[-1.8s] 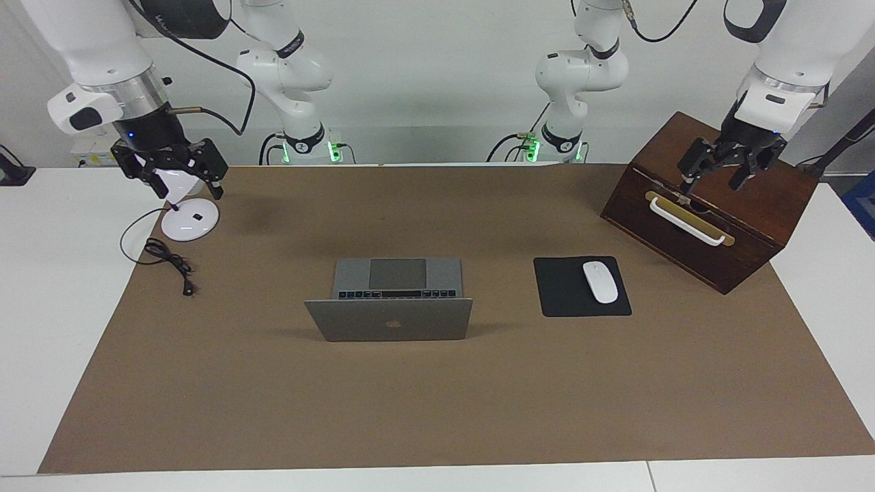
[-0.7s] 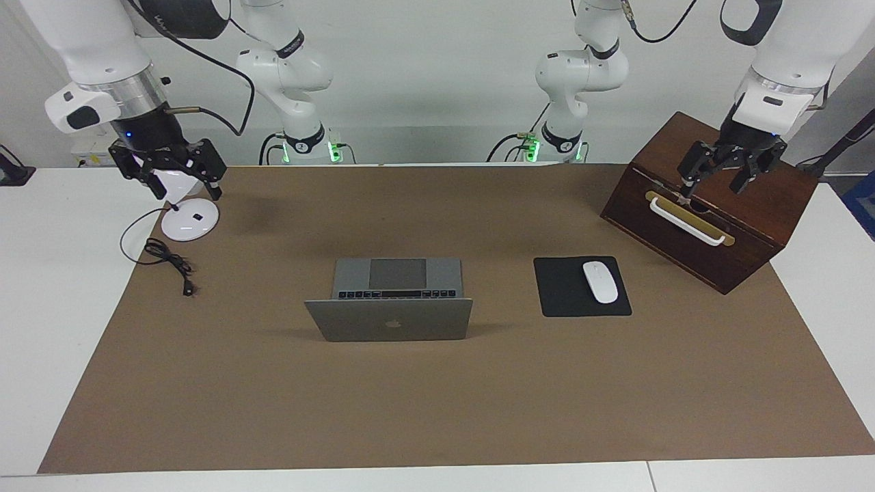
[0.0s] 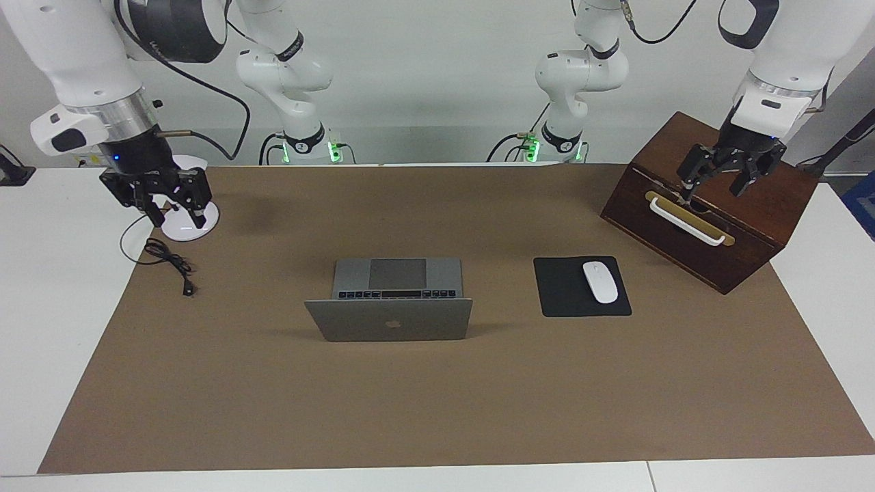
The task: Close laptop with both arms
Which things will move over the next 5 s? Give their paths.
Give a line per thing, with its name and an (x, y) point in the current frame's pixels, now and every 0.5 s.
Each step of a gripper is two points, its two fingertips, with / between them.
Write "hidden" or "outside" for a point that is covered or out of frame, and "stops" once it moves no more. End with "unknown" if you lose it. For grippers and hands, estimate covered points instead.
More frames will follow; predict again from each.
robot's left gripper: (689, 196)/(735, 191) (710, 203)/(726, 201) (703, 212)/(703, 212) (640, 219)/(640, 219) (568, 219)/(568, 219) (521, 219)/(522, 219) (490, 236)/(491, 236) (470, 255)/(470, 255) (460, 266)/(460, 266) (455, 267)/(455, 267) (453, 268)/(453, 268)
robot's right gripper: (161, 224)/(200, 225) (171, 284)/(185, 284) (192, 332)/(192, 332) (226, 360)/(227, 360) (329, 345)/(330, 345) (374, 328)/(374, 328) stops

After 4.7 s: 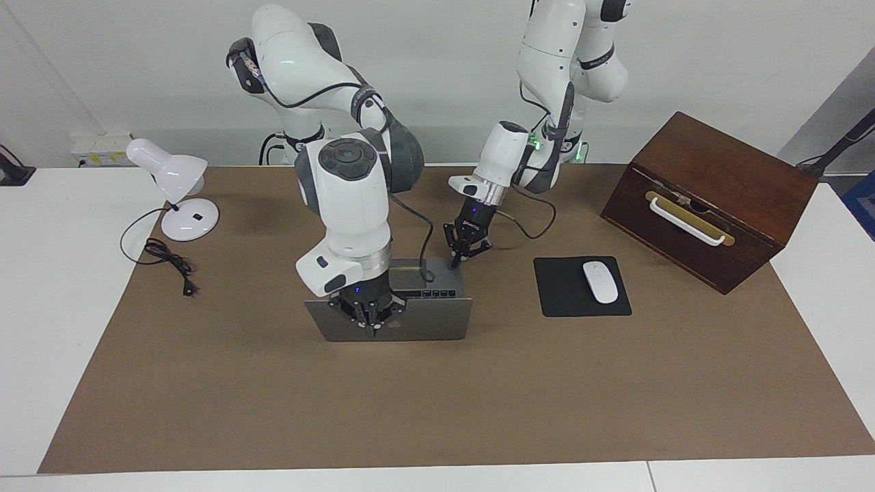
robot's right gripper: (370, 333)/(371, 333) (370, 333)/(371, 333) (371, 331)/(372, 331) (382, 289)/(382, 289) (371, 270)/(371, 271) (373, 262)/(373, 262) (371, 259)/(371, 259) (372, 261)/(372, 261) stops

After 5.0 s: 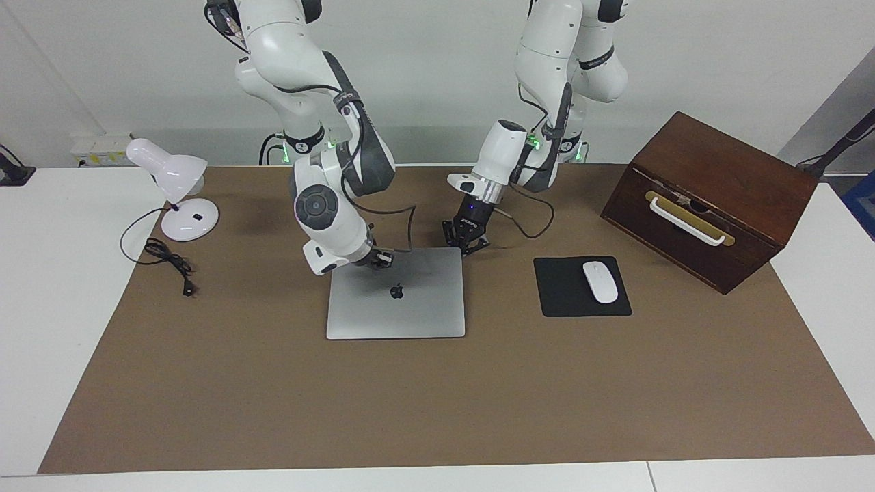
robot's left gripper: (452, 266)/(453, 266) (452, 266)/(453, 266) (453, 266)/(453, 266) (454, 264)/(455, 264) (472, 247)/(472, 247) (516, 202)/(517, 202) (561, 178)/(566, 180) (615, 173)/(655, 179) (680, 169)/(727, 170) (687, 189)/(735, 191) (678, 188)/(724, 189)
robot's right gripper: (374, 266)/(375, 266) (349, 278)/(350, 278) (224, 304)/(248, 302) (154, 246)/(215, 241) (165, 224)/(218, 224) (170, 202)/(221, 205) (172, 181)/(224, 184) (172, 182)/(224, 185) (168, 188)/(221, 191) (184, 188)/(237, 189) (177, 182)/(230, 184)

